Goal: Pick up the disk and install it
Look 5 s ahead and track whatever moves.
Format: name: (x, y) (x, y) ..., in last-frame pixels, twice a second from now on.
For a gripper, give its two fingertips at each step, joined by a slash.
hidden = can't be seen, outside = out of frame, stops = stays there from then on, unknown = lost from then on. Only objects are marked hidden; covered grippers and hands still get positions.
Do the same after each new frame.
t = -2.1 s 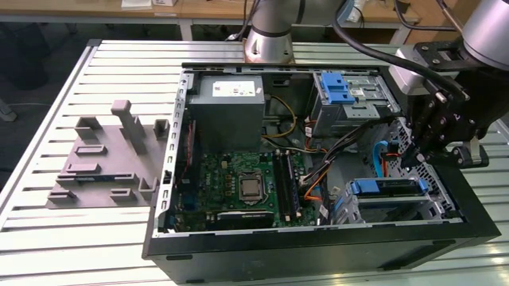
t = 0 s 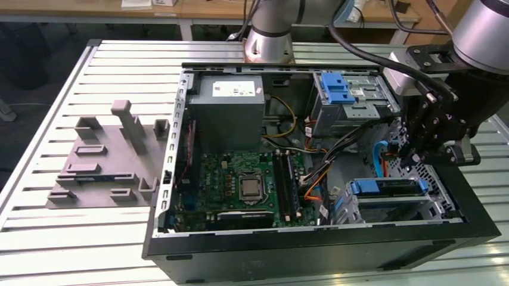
black robot gripper: (398, 158)/(403, 165) (397, 160)/(402, 167) (395, 162)/(400, 169) (393, 164)/(398, 171) (392, 166)/(397, 173) (393, 167)/(398, 175) (394, 170)/(398, 177) (394, 171)/(399, 179) stops

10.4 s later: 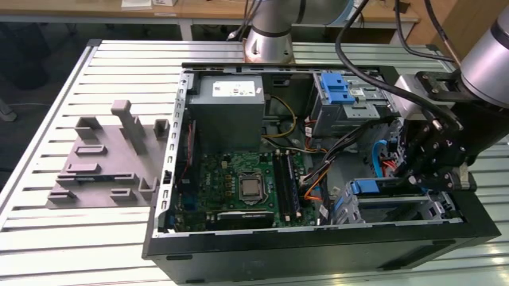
black robot gripper: (394, 176)/(400, 184) (396, 175)/(401, 183) (397, 174)/(402, 182) (398, 173)/(403, 181) (398, 172)/(404, 180) (398, 172)/(404, 180) (399, 170)/(405, 177) (398, 168)/(403, 175) (393, 168)/(398, 175) (393, 164)/(398, 171) (394, 159)/(399, 166)

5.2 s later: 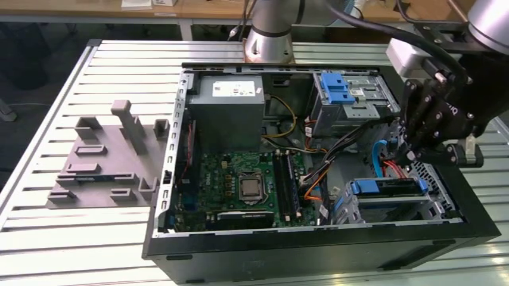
black robot gripper: (394, 156)/(399, 164) (391, 149)/(396, 157) (388, 143)/(393, 150) (387, 141)/(392, 147) (385, 138)/(391, 145) (384, 136)/(390, 143) (383, 138)/(389, 146) (381, 141)/(387, 148) (379, 143)/(385, 151) stops

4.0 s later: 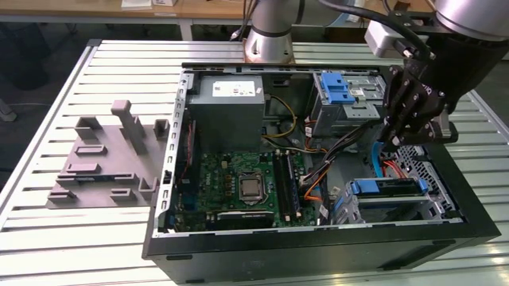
black robot gripper: (379, 143)/(385, 151) (379, 144)/(385, 152) (379, 145)/(384, 153) (379, 146)/(384, 154) (379, 147)/(384, 156) (379, 148)/(384, 158) (379, 149)/(384, 159) (379, 150)/(384, 159) (378, 151)/(383, 159) (377, 152)/(383, 160) (378, 156)/(383, 164)

